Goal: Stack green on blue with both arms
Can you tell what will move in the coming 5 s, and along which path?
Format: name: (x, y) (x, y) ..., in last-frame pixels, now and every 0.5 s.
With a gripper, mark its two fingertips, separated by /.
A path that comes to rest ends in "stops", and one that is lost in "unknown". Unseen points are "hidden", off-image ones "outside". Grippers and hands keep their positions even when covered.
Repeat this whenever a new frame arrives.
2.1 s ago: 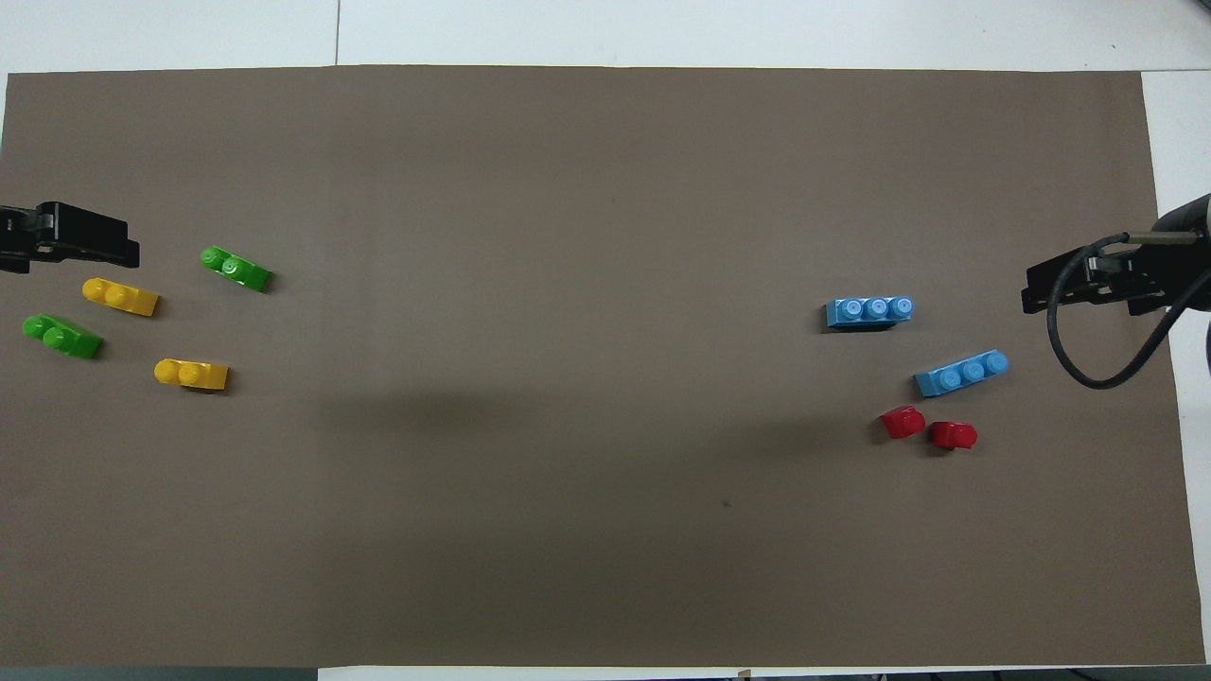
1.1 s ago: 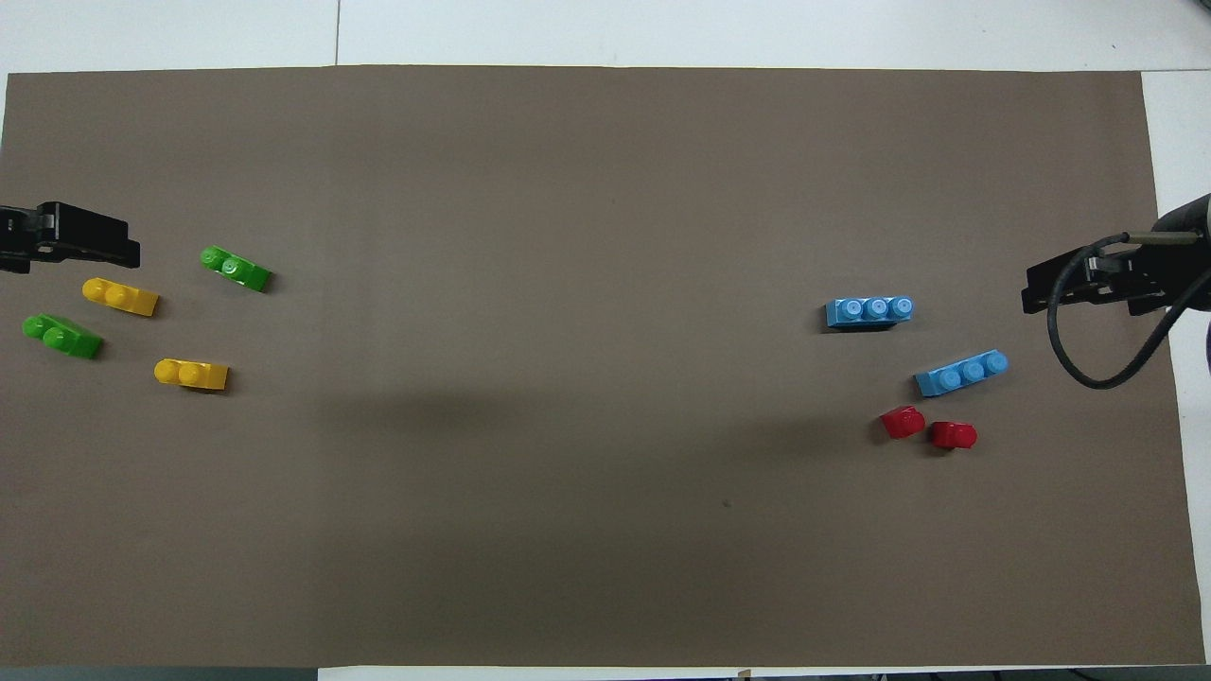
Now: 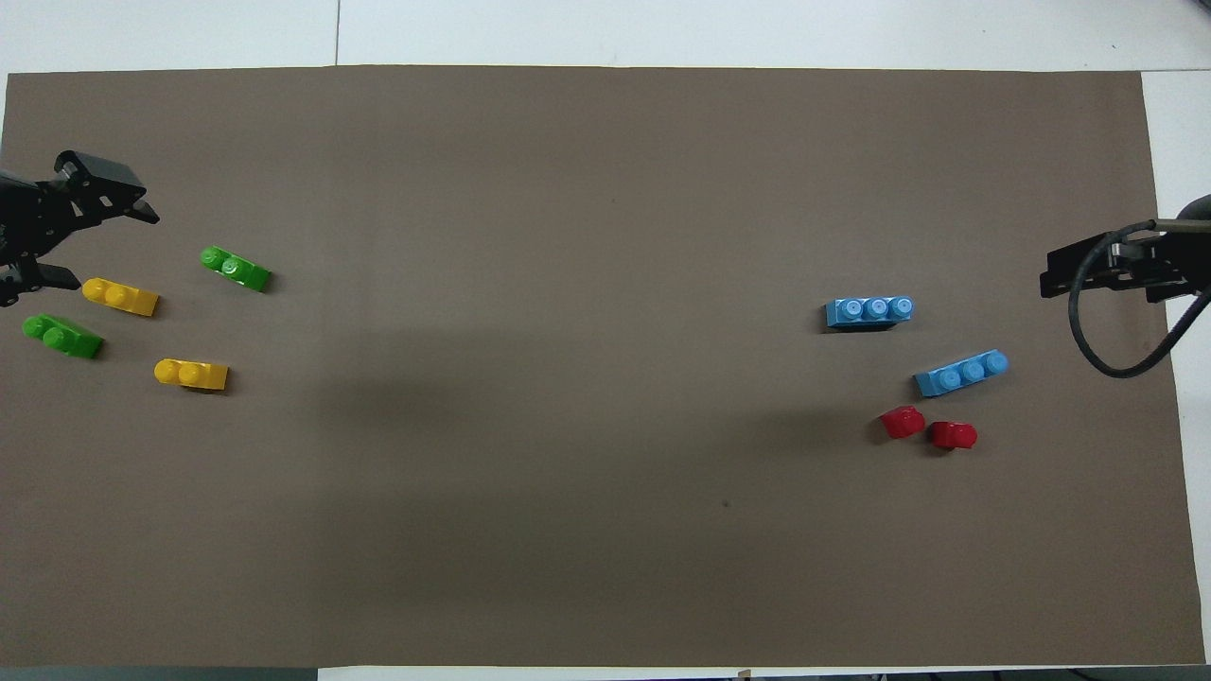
green brick: (237, 269) (237, 269) (237, 269) (237, 269) (237, 269) (237, 269) (236, 266) (230, 258) (216, 250) stops
blue brick: (869, 312) (869, 312) (869, 312) (869, 312) (869, 312) (869, 312) (869, 312) (869, 312) (869, 311) (867, 301) (836, 279)
robot's left gripper: (142, 214)/(68, 275) (152, 211)/(98, 281) (169, 218)/(126, 285) (193, 214)/(163, 280) (207, 209)/(190, 275) (228, 225)/(211, 288) (228, 239)/(216, 280) (226, 245)/(220, 268) (204, 229)/(197, 253) stops
robot's right gripper: (1148, 290)/(1047, 286) (1136, 286)/(1041, 258) (1055, 272)/(1001, 204) (964, 263)/(947, 185) (942, 281)/(931, 209) (923, 305)/(907, 238) (908, 324)/(892, 258) (904, 332)/(892, 268) (904, 325)/(897, 279) (896, 314)/(893, 291) (880, 283)/(877, 258)

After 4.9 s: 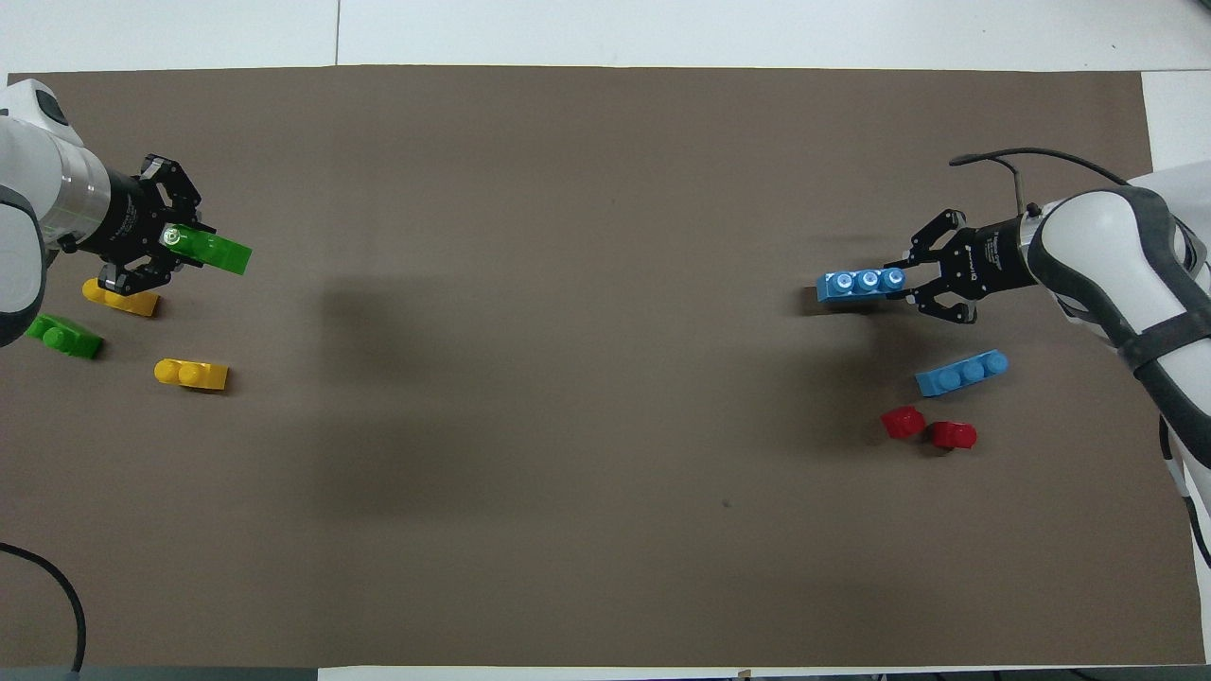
green brick: (206, 248) (225, 250) (262, 252) (355, 262) (448, 284) (512, 317) (536, 330) (544, 334) (538, 331) stops
blue brick: (861, 286) (724, 248) (588, 288) (547, 314) (548, 323) stops
robot's left gripper: (202, 230)/(191, 257) (220, 233)/(211, 260) (254, 236)/(247, 264) (342, 245)/(338, 275) (434, 266)/(433, 295) (504, 302)/(504, 330) (522, 315)/(522, 342) (532, 321)/(532, 347) (524, 316)/(524, 341) stops
robot's right gripper: (890, 295)/(887, 270) (760, 257)/(756, 230) (625, 296)/(623, 269) (578, 325)/(578, 300) (580, 332)/(580, 308) stops

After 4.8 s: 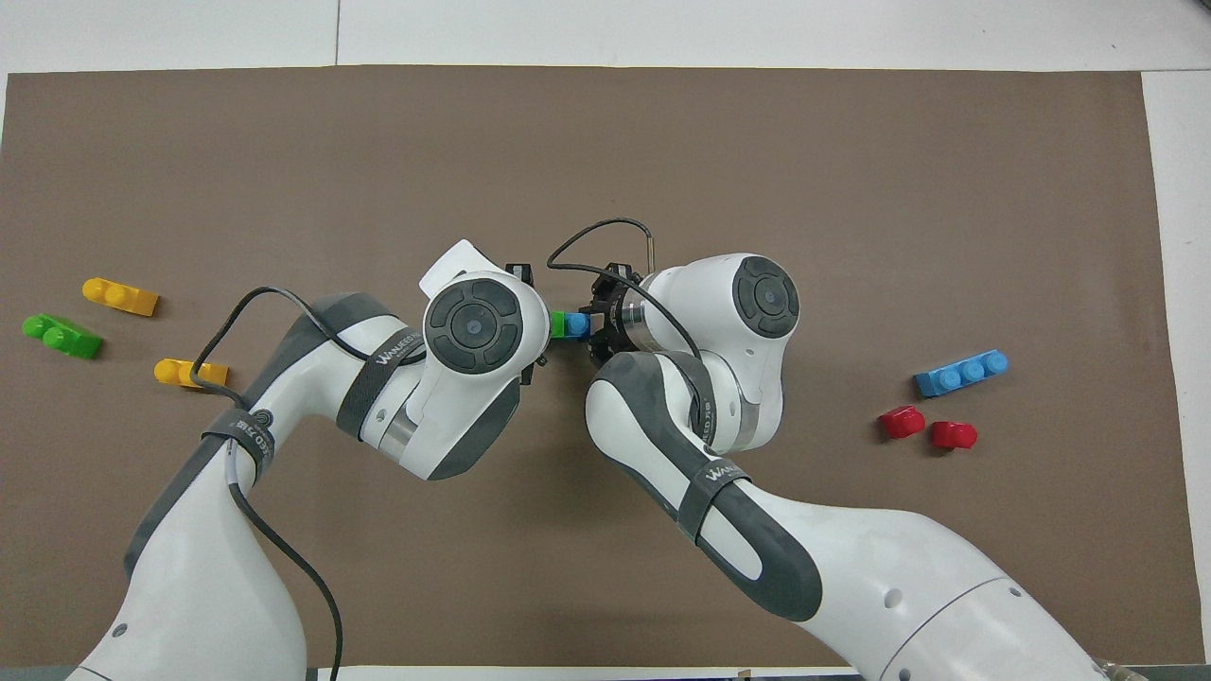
robot's left gripper: (525, 309)/(526, 333) (524, 298)/(522, 343) (496, 260)/(495, 330) (419, 219)/(408, 293) (311, 188)/(274, 253) (257, 192)/(190, 236) (183, 224)/(89, 238) (164, 257)/(62, 271) (167, 271)/(66, 278) (166, 270)/(65, 276) (159, 272)/(56, 269)
robot's right gripper: (585, 336)/(585, 312) (585, 336)/(585, 312) (612, 344)/(613, 278) (747, 294)/(733, 225) (950, 280)/(895, 223) (1075, 279)/(985, 262) (1145, 288)/(1047, 291) (1135, 291)/(1038, 291) (1142, 291)/(1043, 289) stops

